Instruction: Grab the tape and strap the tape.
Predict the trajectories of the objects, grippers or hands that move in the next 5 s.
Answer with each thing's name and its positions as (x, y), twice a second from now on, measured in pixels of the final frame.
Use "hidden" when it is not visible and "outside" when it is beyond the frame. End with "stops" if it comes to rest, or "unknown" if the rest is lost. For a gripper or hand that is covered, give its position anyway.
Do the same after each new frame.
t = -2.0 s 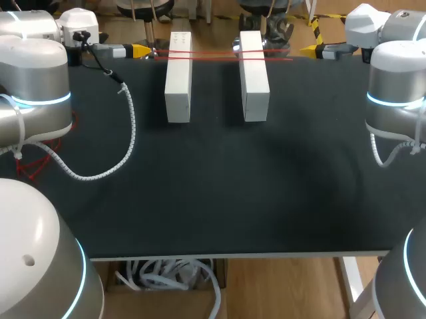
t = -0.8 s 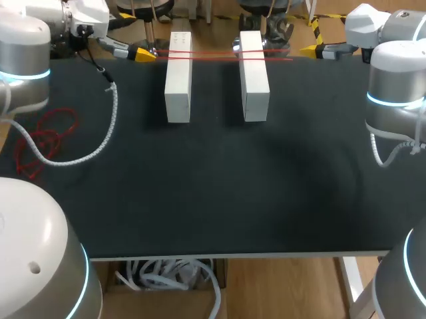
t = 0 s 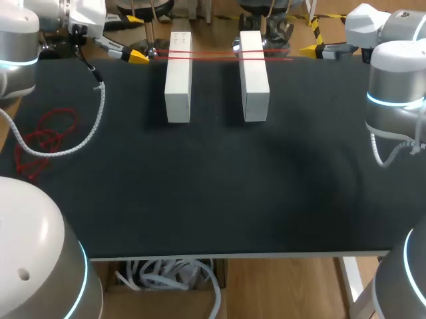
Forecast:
red zip tie: (224, 58) (224, 58) (224, 58) (224, 58) (224, 58) (224, 58) (225, 58) (228, 55) (233, 52) (232, 50) (239, 37)
robot's left gripper: (144, 40) (145, 50) (145, 53) (149, 54) (151, 56) (153, 56) (155, 57) (162, 46) (171, 37) (171, 35) (174, 29)

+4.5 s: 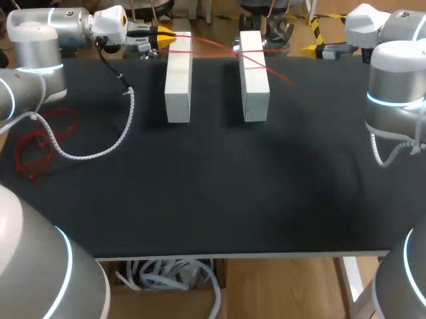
red zip tie: (232, 50) (239, 37) (246, 24) (249, 22) (251, 22) (255, 27) (261, 35) stops
robot's left gripper: (171, 35) (174, 29) (189, 15) (196, 18) (197, 20) stops
robot's right gripper: (322, 35) (322, 35) (322, 35) (322, 35) (322, 35) (322, 35) (322, 35) (330, 35) (342, 46) (358, 48) (351, 67)

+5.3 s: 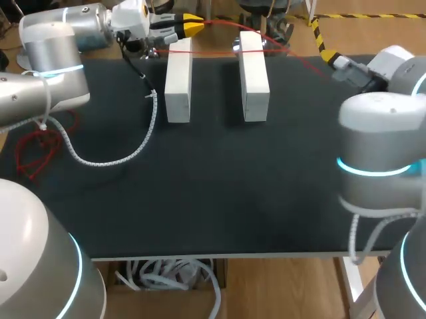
robot's right gripper: (346, 78) (340, 81) (339, 88) (320, 74) (315, 59) (309, 64) (304, 54) (308, 49) (317, 48) (322, 53) (325, 54)

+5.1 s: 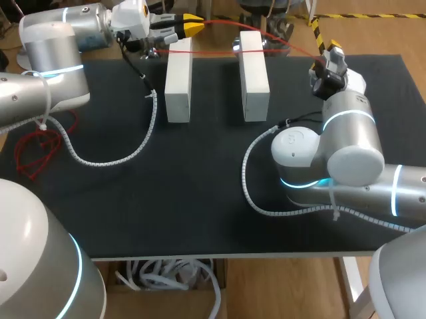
red zip tie: (266, 33) (267, 33) (268, 34) (269, 38) (269, 44) (268, 52) (271, 55) (273, 62) (270, 60) (268, 56) (266, 54)
robot's left gripper: (198, 22) (198, 22) (198, 22) (198, 22) (198, 22) (198, 23) (199, 23) (212, 16) (214, 3) outside outside
robot's right gripper: (325, 54) (324, 55) (324, 56) (326, 56) (323, 53) (321, 48) (328, 48) (330, 56) (328, 45) (322, 39) (320, 38)

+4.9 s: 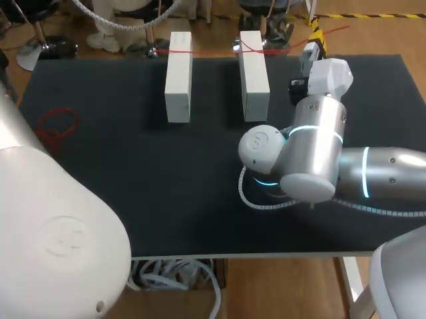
red zip tie: (266, 53) (265, 58) (265, 62) (263, 61) (263, 58) (264, 54) (266, 51) (266, 48) (267, 45) (266, 43) (263, 41)
robot's left gripper: outside outside (221, 2) stops
robot's right gripper: (320, 37) (319, 46) (318, 48) (321, 47) (309, 24) (310, 7) (312, 1) outside outside outside outside

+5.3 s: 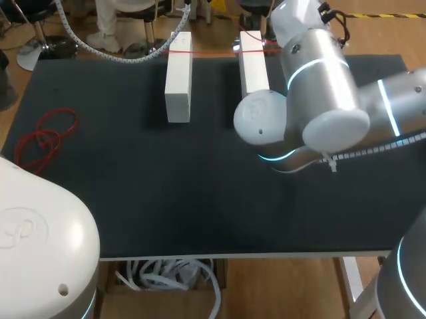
red zip tie: (262, 39) (261, 33) (256, 30) (256, 29) (256, 28) (256, 27) (254, 27) (242, 19) (237, 12) stops

